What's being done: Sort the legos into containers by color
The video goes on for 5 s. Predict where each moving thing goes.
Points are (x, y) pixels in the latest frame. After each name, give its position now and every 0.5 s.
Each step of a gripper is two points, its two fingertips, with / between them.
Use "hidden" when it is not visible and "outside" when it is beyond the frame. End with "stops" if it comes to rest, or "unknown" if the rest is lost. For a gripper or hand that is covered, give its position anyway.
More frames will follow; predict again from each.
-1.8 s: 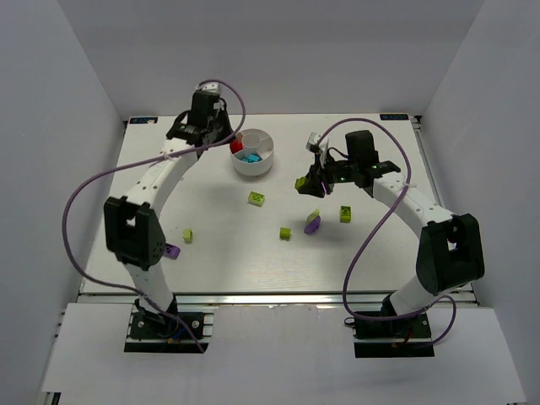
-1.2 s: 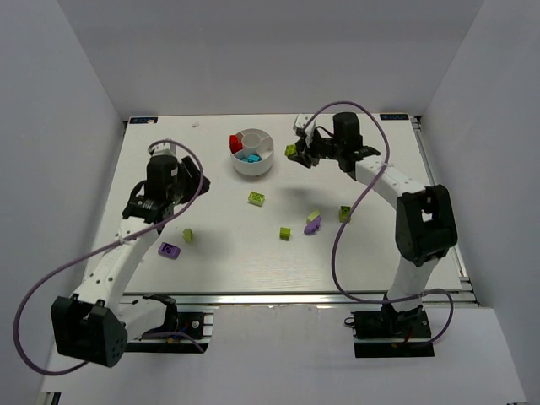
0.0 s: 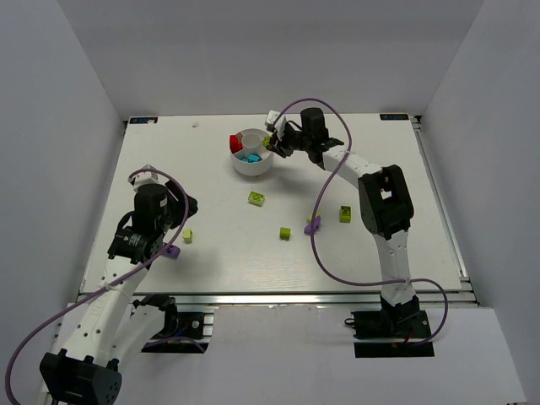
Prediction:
lime green square brick: (267, 141) (266, 148) stops
small pale green brick: (188, 235) (188, 235) (188, 235) (188, 235) (188, 235) (191, 234) (193, 229) (218, 172) (247, 127) (258, 119) (257, 123)
robot's left gripper: (178, 210)/(194, 200) (178, 210)/(194, 201) (178, 215)/(195, 204) (178, 236)/(197, 227) (181, 231)/(198, 226) (182, 233)/(196, 230) (185, 232)/(192, 230) (218, 162)/(224, 160) (251, 111)/(256, 111) (253, 118)/(258, 119) (250, 125)/(256, 126)
robot's right gripper: (267, 147)/(270, 139) (266, 150)/(271, 137) (266, 155)/(275, 134) (290, 182)/(291, 175) (301, 189)/(303, 182) (303, 196)/(304, 188) (304, 195)/(306, 187) (307, 187)/(307, 187) (310, 182)/(310, 182) (313, 185)/(313, 185) (315, 185)/(315, 185)

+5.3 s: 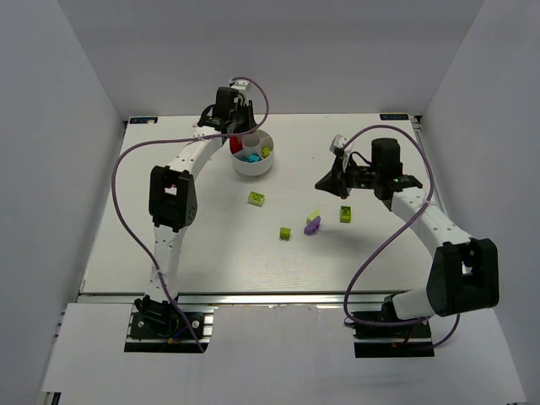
lime green rectangular brick: (345, 213) (345, 213) (345, 213) (345, 213) (345, 213) (345, 212) (347, 203) (305, 158) hidden hidden (269, 141)
robot's left gripper: (250, 126)/(255, 126) (246, 125)/(257, 126) (229, 115)/(244, 114) (200, 175)/(217, 170) (194, 199)/(210, 191) (193, 206)/(208, 198) (193, 208)/(208, 200) (192, 209)/(207, 201) (189, 217)/(204, 208) stops
robot's right gripper: (315, 185)/(315, 185) (316, 184)/(316, 184) (316, 196)/(321, 185) (330, 202)/(341, 191) (335, 210)/(354, 209) (342, 216)/(355, 217) (340, 202)/(349, 201) (296, 160)/(298, 150) (274, 157)/(273, 147) (269, 147)/(269, 138) (266, 145)/(265, 134)

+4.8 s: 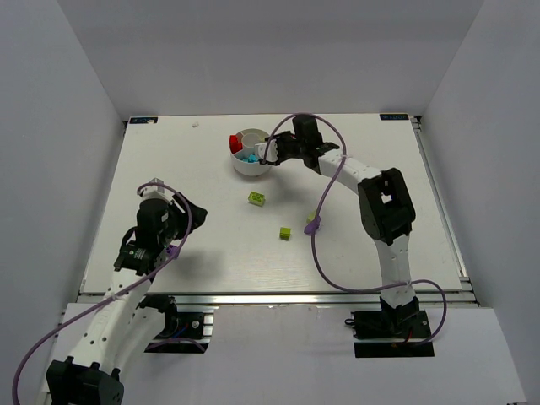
lime green square brick: (285, 233) (285, 233) (285, 233) (285, 233) (285, 233) (283, 233) (282, 217) hidden hidden hidden hidden
robot's left gripper: (190, 219)/(205, 210) (190, 220)/(205, 211) (194, 217)/(209, 209) (244, 197)/(261, 195) (271, 234)/(290, 235) (276, 229)/(293, 231) (276, 226)/(285, 227) (261, 134)/(271, 133) (259, 139)/(269, 138) stops
robot's right gripper: (268, 149)/(267, 139) (266, 147)/(265, 133) (265, 151)/(265, 135) (292, 138)/(296, 129) (318, 192)/(327, 182) (319, 197)/(328, 187) (321, 196)/(329, 186) (326, 190)/(327, 189) stops

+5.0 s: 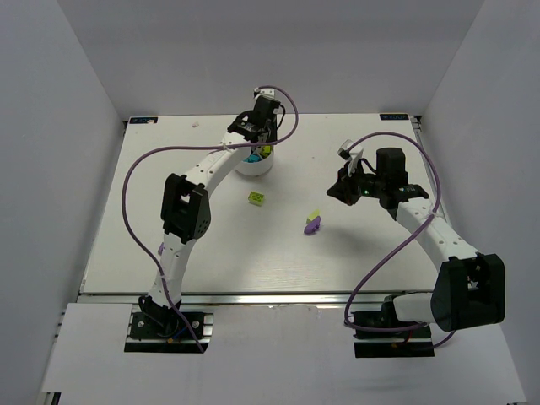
long pale green brick: (313, 216) (313, 216) (313, 216) (313, 216) (313, 216) (313, 216) hidden hidden hidden (295, 208) (295, 208)
purple curved brick: (312, 225) (312, 225) (312, 225) (312, 225) (312, 225) (312, 225) (311, 226) (311, 224) (305, 218) (303, 212) (305, 209)
robot's left gripper: (260, 137)/(270, 137) (260, 138)/(270, 138) (259, 140)/(270, 140) (259, 140)/(270, 140) (257, 167)/(275, 166) (235, 206)/(252, 201) (224, 211)/(240, 203) stops
robot's right gripper: (327, 191)/(328, 191) (327, 191)/(328, 191) (328, 191)/(329, 190) (327, 192)/(329, 190) (323, 227)/(330, 207) (303, 225)/(324, 220) (302, 225)/(320, 225) (306, 230)/(323, 229) (300, 216)/(315, 213) (292, 208)/(306, 201) (301, 211)/(313, 198)

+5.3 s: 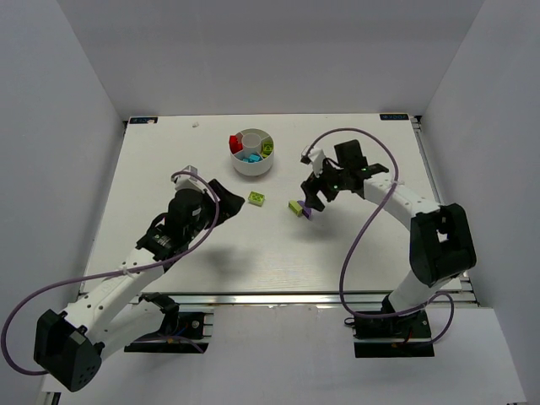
long pale green brick: (295, 208) (295, 208) (295, 208) (295, 208) (295, 208) (295, 210) (291, 208) (286, 200) stops
purple curved brick: (305, 209) (305, 209) (305, 209) (305, 209) hidden (301, 205) (298, 203) (293, 195) stops
robot's left gripper: (223, 209)/(242, 199) (219, 210)/(238, 199) (217, 216)/(236, 204) (218, 217)/(237, 205) (222, 216)/(241, 204) (234, 219)/(253, 208) (255, 217)/(272, 208) (268, 212)/(281, 205) (272, 209)/(283, 201) (275, 202)/(284, 195) (278, 199)/(283, 195)
robot's right gripper: (306, 204)/(318, 187) (317, 210)/(322, 190) (314, 219)/(320, 203) (307, 220)/(314, 204) (305, 215)/(312, 204) (305, 210)/(308, 205) (299, 205)/(301, 200) (293, 201)/(295, 196) stops

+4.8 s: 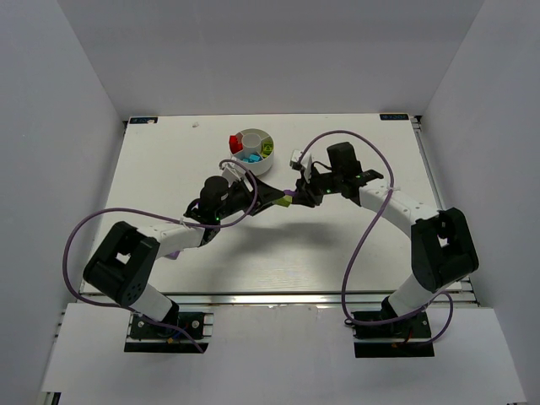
long pale green brick: (283, 201) (283, 201) (277, 202) (257, 121) (254, 126) (255, 131) (255, 132) (259, 137) (264, 142) stops
purple curved brick: (290, 194) (290, 194) (294, 187) (310, 178) (310, 184) (310, 188) (310, 188) (310, 190) (302, 190) (283, 190) (272, 191)
robot's left gripper: (276, 200)/(284, 193) (278, 199)/(282, 195) (268, 198)/(273, 194) (249, 111)/(257, 108) (248, 124)/(256, 122) (250, 129)/(258, 127) (250, 128)/(258, 126) (247, 117)/(260, 113) (237, 157)/(250, 153) (249, 193)/(258, 187) (253, 199)/(261, 193)
robot's right gripper: (290, 201)/(292, 195) (290, 201)/(292, 195) (300, 190)/(303, 185) (312, 185)/(315, 180) (313, 192)/(316, 187) (313, 193)/(316, 188) (313, 194)/(316, 189) (313, 195)/(316, 190) (304, 196)/(306, 190) (278, 194)/(279, 188) (270, 196)/(271, 189)

